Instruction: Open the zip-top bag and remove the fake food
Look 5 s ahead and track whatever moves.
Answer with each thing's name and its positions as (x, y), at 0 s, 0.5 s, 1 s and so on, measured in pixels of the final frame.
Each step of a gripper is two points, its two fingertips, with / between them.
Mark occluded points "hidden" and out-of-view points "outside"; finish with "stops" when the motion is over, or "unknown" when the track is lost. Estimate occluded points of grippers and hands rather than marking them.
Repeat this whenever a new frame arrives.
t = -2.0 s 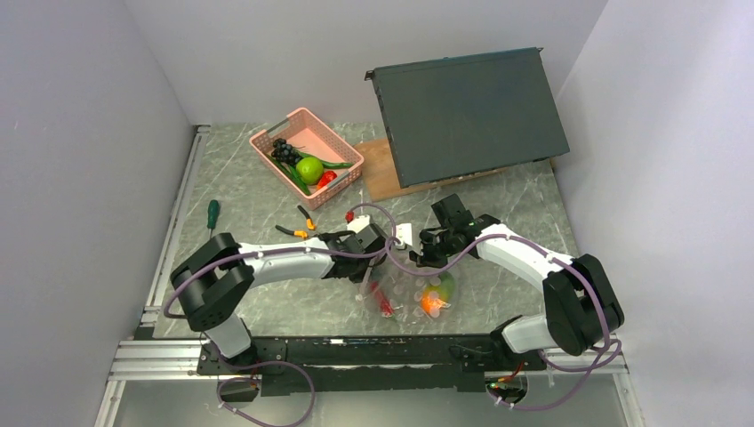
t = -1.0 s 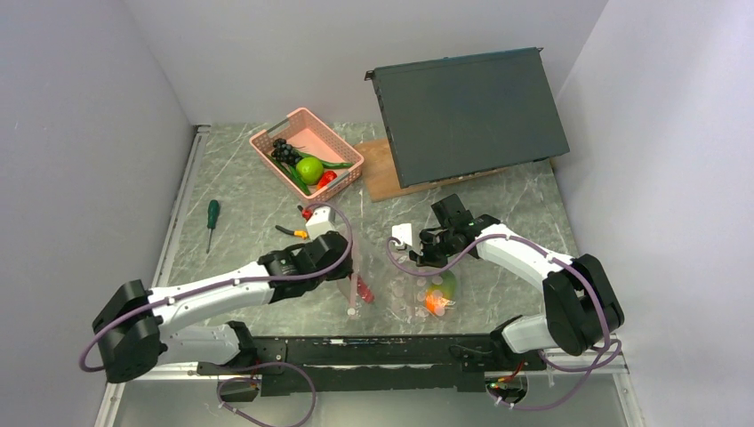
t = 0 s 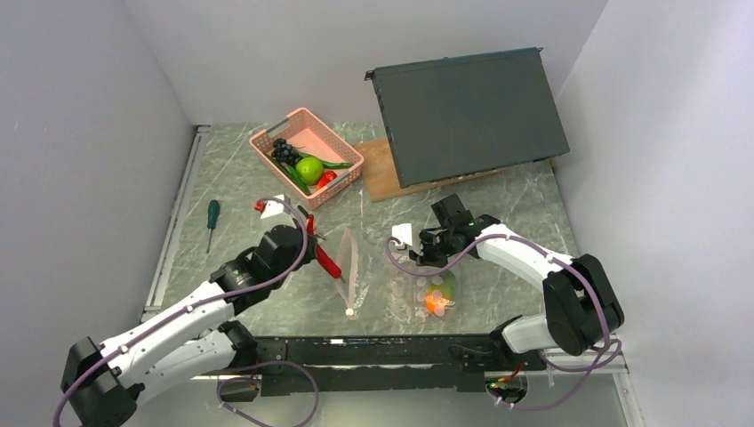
red chili pepper: (320, 252) (306, 221) (296, 187) (292, 172) (292, 166) (293, 170) (294, 173) stops
robot's left gripper: (312, 239)/(312, 238) (297, 205)/(297, 205) (287, 170)/(288, 170) (284, 155)/(284, 155) (283, 148)/(284, 148) (283, 150)/(284, 150) (285, 154)/(286, 154) (284, 159)/(290, 157) (280, 160)/(295, 156) (287, 175)/(308, 171) (296, 218)/(314, 215)

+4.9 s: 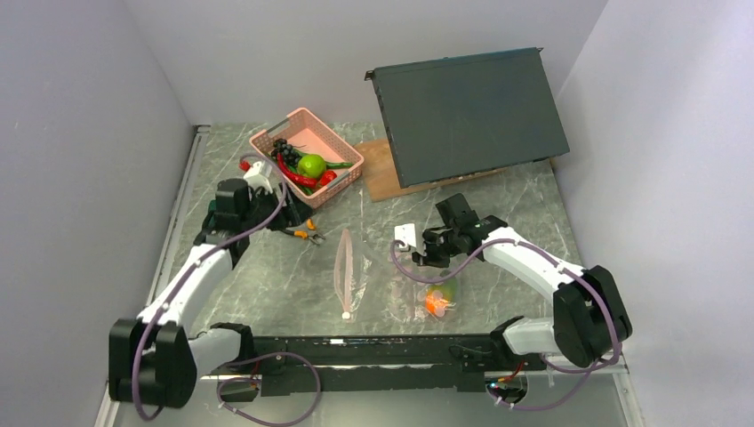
orange and green mango: (441, 295) (442, 296) (436, 294) (431, 291) (424, 290) (415, 290) (408, 290) (404, 291) stops
robot's left gripper: (296, 213)/(314, 210) (297, 239)/(313, 240) (314, 262)/(322, 262) (333, 271)/(340, 272) (342, 278)/(349, 279) (352, 288)/(360, 289) (372, 292)/(380, 293) (382, 286)/(391, 287) (389, 290)/(401, 290) stops
robot's right gripper: (418, 264)/(417, 260) (428, 269)/(427, 257) (452, 288)/(452, 280) (454, 294)/(453, 292) (437, 291)/(436, 284) (428, 289)/(427, 282) (419, 285)/(418, 280) (416, 285)/(416, 283) (414, 290)/(414, 288) stops

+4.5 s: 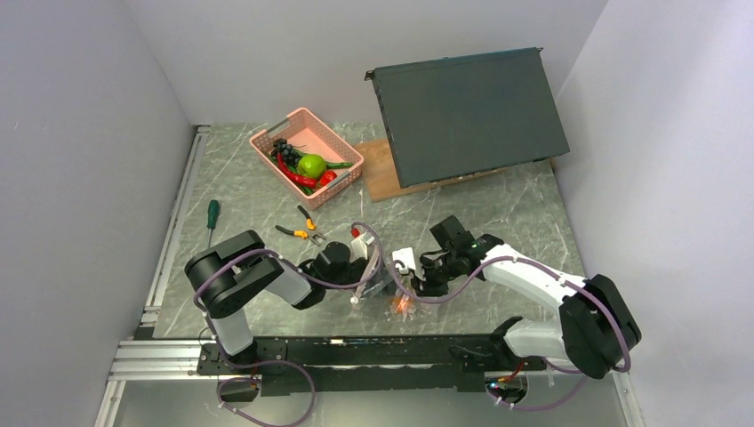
robot's left gripper: (393, 294)/(406, 293) (393, 290)/(404, 288) (387, 279)/(398, 279) (383, 283)/(397, 284) (387, 285)/(403, 286) (380, 273)/(397, 275) (377, 276)/(392, 277) (378, 276)/(391, 277) (382, 279)/(392, 280) (385, 281)/(398, 283) (388, 281)/(402, 282)
robot's right gripper: (414, 297)/(413, 292) (413, 294)/(413, 291) (414, 285)/(414, 283) (414, 291)/(412, 279) (412, 295)/(411, 288) (413, 290)/(413, 289) (420, 287)/(419, 272) (415, 288)/(411, 269) (411, 282)/(410, 279) stops

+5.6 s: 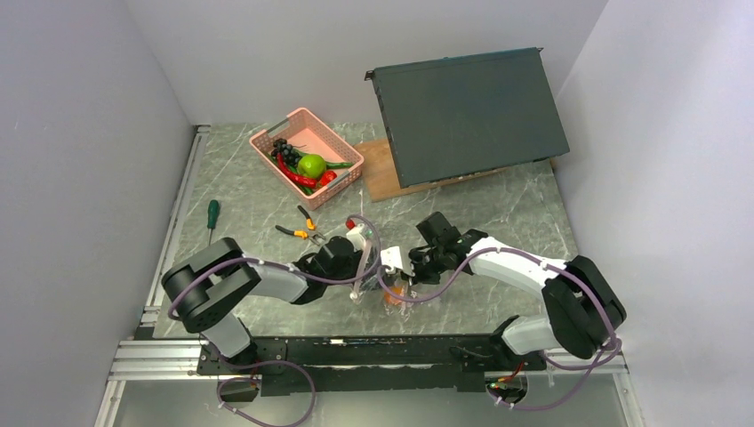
orange and green mango: (396, 285) (389, 286) (376, 284) (363, 275) (348, 270) (332, 270) (324, 255) (309, 216) (294, 177) (293, 168) (296, 166)
robot's left gripper: (390, 281)/(397, 282) (379, 280)/(389, 281) (368, 281)/(377, 282) (356, 275)/(365, 277) (340, 270)/(349, 271) (324, 271)/(334, 270) (316, 258)/(327, 256) (299, 224)/(311, 220) (282, 175)/(294, 170) (285, 169)/(297, 164) (283, 169)/(306, 159)
robot's right gripper: (410, 281)/(410, 281) (412, 274)/(412, 274) (413, 273)/(413, 273) (416, 267)/(416, 267) stops

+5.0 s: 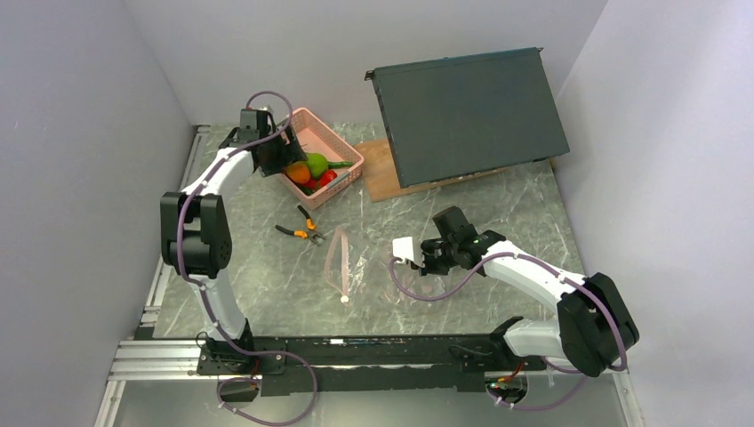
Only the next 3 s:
clear zip-top bag: (390, 271) (392, 269) (399, 259) (436, 225) (447, 229) (451, 231) (454, 232)
robot's left gripper: (283, 170)/(306, 159) (271, 164)/(299, 154) (257, 177)/(287, 172) (256, 211)/(287, 215) (254, 218)/(285, 225) stops
robot's right gripper: (418, 267)/(418, 267) (418, 267)/(418, 267) (430, 257)/(430, 257) (474, 242)/(481, 229) (484, 224)/(512, 197) (498, 193)/(537, 181) (507, 188)/(545, 191)

